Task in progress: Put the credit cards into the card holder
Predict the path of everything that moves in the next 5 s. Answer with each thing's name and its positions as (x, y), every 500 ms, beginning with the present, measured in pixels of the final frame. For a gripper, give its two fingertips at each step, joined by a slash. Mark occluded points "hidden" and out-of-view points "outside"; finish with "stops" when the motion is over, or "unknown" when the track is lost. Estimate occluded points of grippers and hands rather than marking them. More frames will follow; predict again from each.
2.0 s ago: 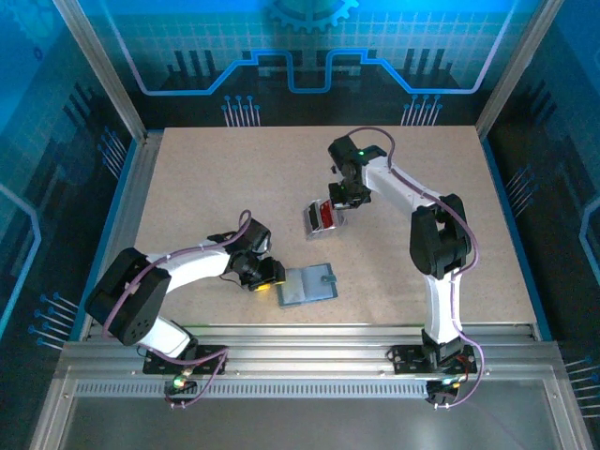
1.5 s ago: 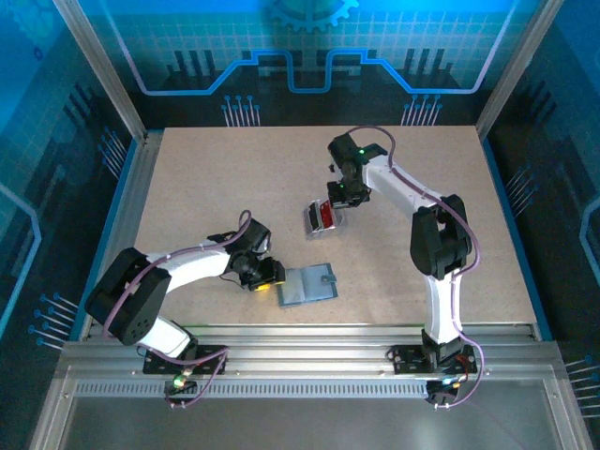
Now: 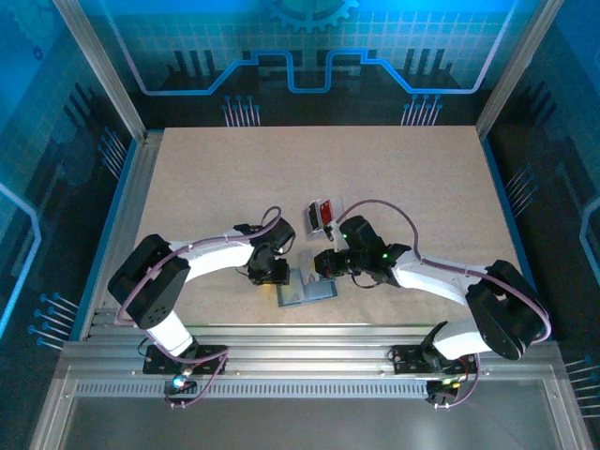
white credit card: (307, 266) (305, 267) (305, 271) (306, 279) (306, 285) (306, 287) (306, 289) (306, 291) (304, 289) (299, 286) (295, 286)
robot's right gripper: (314, 265)/(314, 265) (312, 264)/(313, 264) (311, 268)/(312, 268) (313, 279)/(313, 279) (312, 281)/(313, 281) (314, 285)/(314, 285) (315, 287)/(315, 287) (315, 290)/(316, 290) (312, 285)/(313, 285) (307, 283)/(308, 283) (301, 283)/(302, 283)

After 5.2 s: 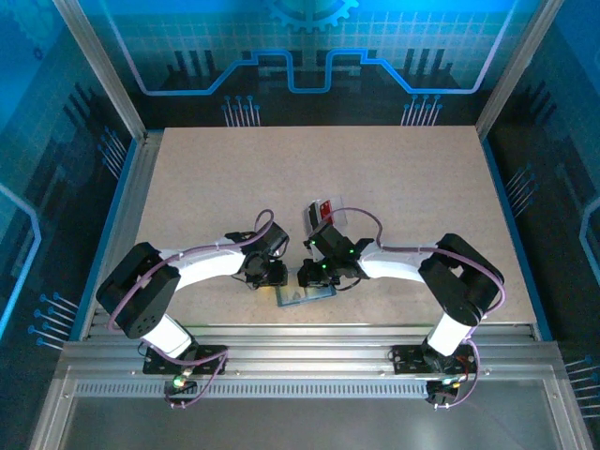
robot's left gripper: (270, 283)/(282, 283) (270, 283)/(282, 282) (274, 283)/(277, 282) (275, 287)/(276, 287) (275, 287)/(276, 287) (275, 288)/(276, 287) (275, 288)/(276, 287) (277, 287)/(278, 287) (280, 287)/(281, 286) (278, 287)/(283, 285) (256, 281)/(266, 277)
robot's right gripper: (300, 283)/(302, 283) (300, 281)/(307, 280) (305, 279)/(306, 279) (305, 281)/(305, 281) (303, 278)/(308, 277) (310, 270)/(318, 267) (312, 273)/(316, 271) (306, 269)/(307, 268) (289, 276)/(297, 273) (283, 277)/(294, 276) (265, 265)/(275, 263)

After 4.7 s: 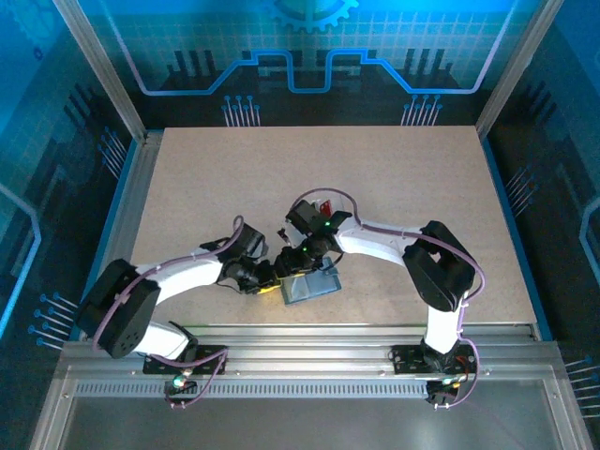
robot's left gripper: (272, 287)/(279, 285) (254, 280)/(265, 275) (263, 283)/(272, 279) (274, 286)/(282, 283) (276, 285)/(283, 282) (276, 286)/(283, 283) (276, 286)/(283, 283) (269, 281)/(277, 277) (262, 276)/(270, 270) (263, 268)/(273, 262) (276, 240)/(286, 234)
robot's right gripper: (278, 276)/(289, 275) (269, 255)/(280, 253) (325, 277)/(339, 274) (317, 278)/(330, 277) (320, 278)/(332, 276) (317, 278)/(329, 276) (304, 279)/(315, 278) (284, 284)/(296, 283) (280, 284)/(292, 282) (288, 267)/(301, 263) (319, 218)/(335, 213)

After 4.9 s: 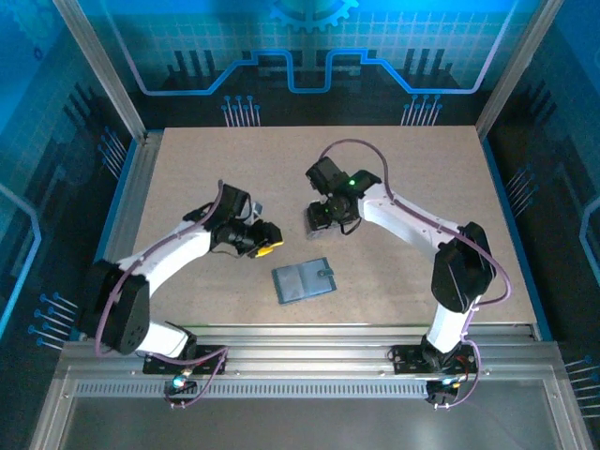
robot's left gripper: (272, 248)/(281, 242) (296, 213)/(306, 207) (300, 218)/(310, 214) stops
robot's right gripper: (316, 223)/(333, 219) (324, 217)/(340, 212) (323, 214)/(339, 210) (322, 212)/(336, 208) (323, 210)/(334, 207) (325, 209)/(336, 205) (327, 208)/(336, 205) (328, 205)/(336, 202) (329, 203)/(334, 202) (327, 202)/(328, 202) (321, 199)/(322, 199)

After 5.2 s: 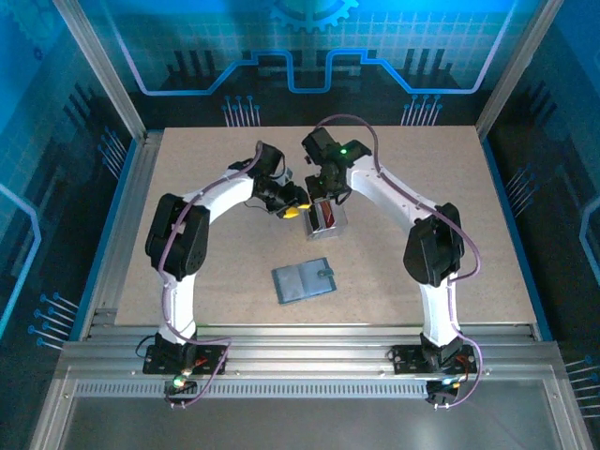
red credit card: (324, 211) (326, 223) (319, 239) (311, 254) (304, 270) (303, 270) (302, 269) stops
robot's left gripper: (297, 213)/(307, 207) (275, 244)/(291, 240) (266, 275)/(285, 275) (267, 279)/(285, 279) stops
robot's right gripper: (321, 196)/(322, 196) (325, 212)/(326, 212) (321, 251)/(322, 251) (312, 256)/(312, 256) (305, 260)/(305, 260) (305, 261)/(306, 261) (304, 261)/(305, 261) (302, 257)/(302, 257) stops

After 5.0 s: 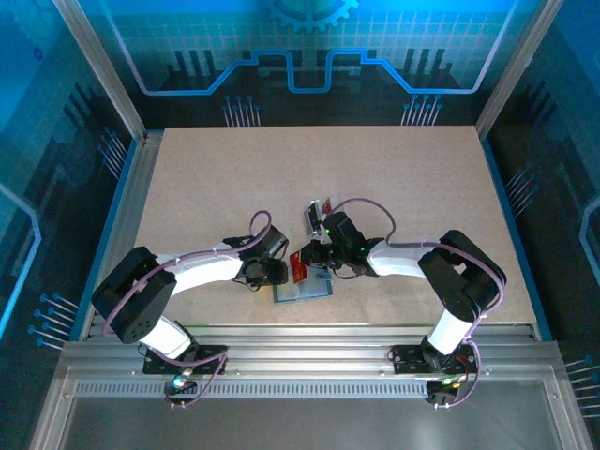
red credit card: (298, 266) (301, 276) (301, 281) (298, 280) (295, 280) (291, 282) stops
robot's left gripper: (267, 281)/(281, 279) (267, 281)/(282, 279) (267, 281)/(282, 279) (269, 288)/(279, 287) (275, 289)/(276, 289) stops
robot's right gripper: (301, 257)/(301, 257) (305, 268)/(305, 268) (305, 272)/(306, 273) (301, 270)/(302, 270) (300, 271)/(300, 271) (293, 274)/(294, 274) (291, 274)/(294, 275) (290, 276)/(302, 276) (298, 270)/(304, 269) (315, 271)/(323, 268) (316, 269)/(322, 266)

